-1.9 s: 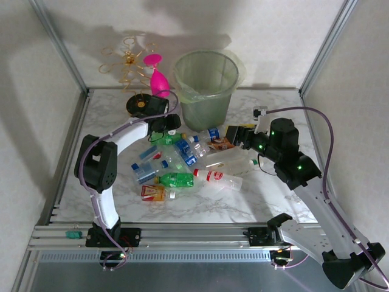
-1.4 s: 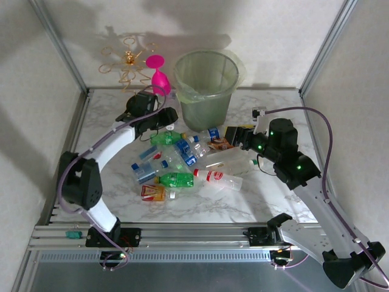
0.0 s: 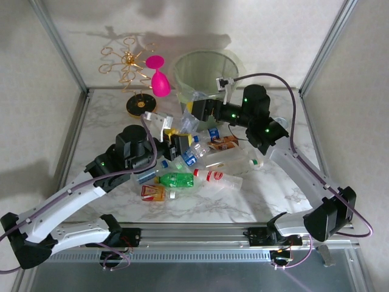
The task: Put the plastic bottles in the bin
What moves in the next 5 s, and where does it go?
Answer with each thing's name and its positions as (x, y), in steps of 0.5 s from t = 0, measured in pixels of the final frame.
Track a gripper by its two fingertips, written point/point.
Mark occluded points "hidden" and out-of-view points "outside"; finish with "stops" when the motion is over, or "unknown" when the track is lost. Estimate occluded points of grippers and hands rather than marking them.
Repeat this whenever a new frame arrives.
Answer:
clear unlabeled bottle with white cap: (190, 116) (202, 103) (215, 90) (219, 63) (207, 75) hidden hidden hidden hidden hidden hidden
robot's left gripper: (180, 131)/(189, 135) (183, 127)/(197, 135) (153, 112)/(174, 118) (154, 120)/(175, 124) (154, 122)/(175, 126) (156, 122)/(177, 127) (158, 122)/(179, 127) (156, 123)/(177, 126) (144, 129)/(167, 130) (138, 136)/(160, 135) (141, 136)/(163, 137)
robot's right gripper: (188, 106)/(198, 104) (191, 101)/(196, 101) (221, 66)/(226, 69) (226, 41)/(232, 45) (202, 64)/(209, 67) (200, 65)/(212, 70) (215, 49)/(224, 52) (224, 90)/(232, 92) (203, 154)/(215, 150) (206, 174)/(222, 167) (207, 180)/(223, 172)

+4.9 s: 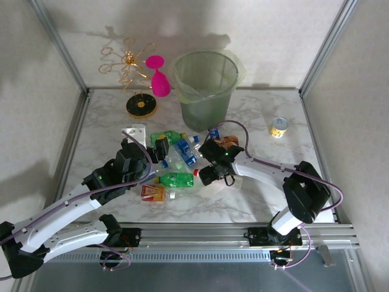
clear bottle with red cap and label: (219, 179) (217, 184) (215, 186) (213, 162) (210, 131) (221, 75) (214, 58) (201, 72) (199, 82) hidden hidden
robot's left gripper: (140, 136)/(162, 136) (143, 137)/(165, 138) (144, 137)/(166, 138) (144, 137)/(166, 138) (150, 129)/(171, 130) stops
robot's right gripper: (206, 179)/(222, 171) (208, 188)/(221, 180) (209, 189)/(218, 184) (208, 182)/(217, 178) (202, 142)/(211, 139) (220, 68)/(229, 69) (205, 55)/(212, 57) (194, 75)/(202, 77) (194, 80)/(206, 83) (197, 76)/(209, 78) (209, 61)/(218, 62)

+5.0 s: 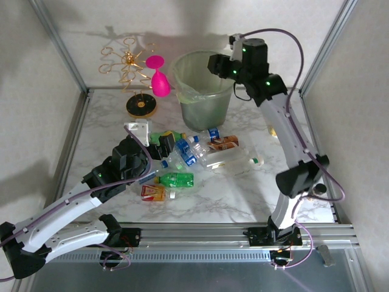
small bottle with orange label: (157, 193) (157, 193) (157, 193) (157, 193) (157, 193) (157, 193) (157, 194) (155, 182) (158, 144) (180, 111) (207, 78)
robot's left gripper: (148, 130)/(169, 132) (144, 131)/(165, 128) (136, 154)/(149, 134) (138, 192)/(149, 172) (141, 199)/(150, 179) (144, 200)/(153, 184) (146, 197)/(153, 185) (145, 185)/(152, 173) (143, 147)/(152, 138) (179, 88)/(189, 83) (202, 65)/(213, 61)
robot's right gripper: (210, 61)/(218, 63) (219, 102)/(227, 102) (228, 125)/(238, 126) (232, 131)/(245, 132) (233, 132)/(247, 133) (234, 131)/(248, 132) (234, 131)/(249, 132) (236, 131)/(250, 132) (235, 131)/(251, 132) (239, 126)/(256, 126) (228, 130)/(244, 131)

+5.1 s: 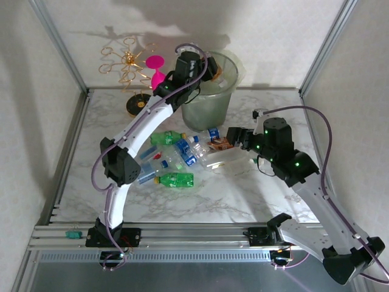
small bottle with orange label: (213, 72) (214, 74) (214, 93) hidden hidden hidden hidden hidden hidden hidden hidden
robot's left gripper: (202, 66)/(212, 62) (205, 73)/(214, 68) (203, 76)/(216, 67) (202, 74)/(215, 64) (196, 57)/(210, 47) (170, 86)/(185, 78) (137, 120)/(153, 114) (127, 127)/(145, 122) stops
robot's right gripper: (229, 130)/(245, 131) (241, 129)/(258, 130) (241, 130)/(258, 131) (240, 130)/(257, 131) (239, 128)/(256, 129) (230, 137)/(246, 136) (196, 155)/(210, 148) (169, 177)/(180, 165) (169, 187)/(179, 175) (171, 193)/(179, 183) (173, 195)/(178, 188)

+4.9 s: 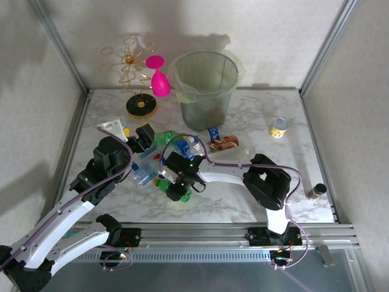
green bottle with yellow cap: (173, 190) (183, 145) (211, 65) (212, 65) (211, 71) (211, 84) (213, 88) stops
robot's left gripper: (128, 128)/(147, 123) (122, 113)/(140, 108) (140, 116)/(159, 112) (146, 118)/(164, 116) (147, 118)/(165, 116) (145, 118)/(163, 115) (144, 117)/(162, 114) (143, 119)/(161, 115) (141, 130)/(159, 124) (135, 152)/(157, 148) (135, 161)/(156, 156)
robot's right gripper: (172, 196)/(177, 189) (177, 156)/(183, 150) (206, 68)/(214, 67) (207, 63)/(217, 62) (210, 75)/(219, 73) (209, 77)/(224, 72) (207, 76)/(223, 72) (206, 60)/(225, 57) (213, 109)/(231, 106) (217, 136)/(233, 133) (217, 139)/(234, 136)

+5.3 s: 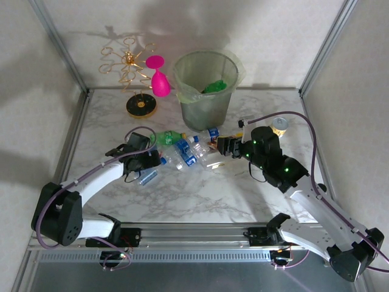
blue-capped bottle with pale blue label: (149, 172) (153, 174) (155, 175) (156, 176) (159, 160) (176, 112) (200, 72) (200, 65) (205, 75) (205, 87) (205, 87)
robot's left gripper: (134, 165)/(155, 159) (145, 173)/(164, 166) (146, 177)/(163, 174) (150, 176)/(160, 174) (154, 163)/(164, 160) (168, 110)/(179, 106) (197, 69)/(207, 65) (198, 66)/(206, 61) (199, 75)/(211, 67) (197, 74)/(211, 64) (194, 55)/(207, 44)
robot's right gripper: (219, 138)/(236, 135) (221, 138)/(238, 135) (219, 139)/(236, 136) (219, 139)/(236, 136) (221, 138)/(238, 135) (230, 134)/(248, 132) (235, 132)/(254, 130) (234, 132)/(253, 131) (233, 133)/(252, 131) (233, 133)/(252, 131) (236, 126)/(256, 125)

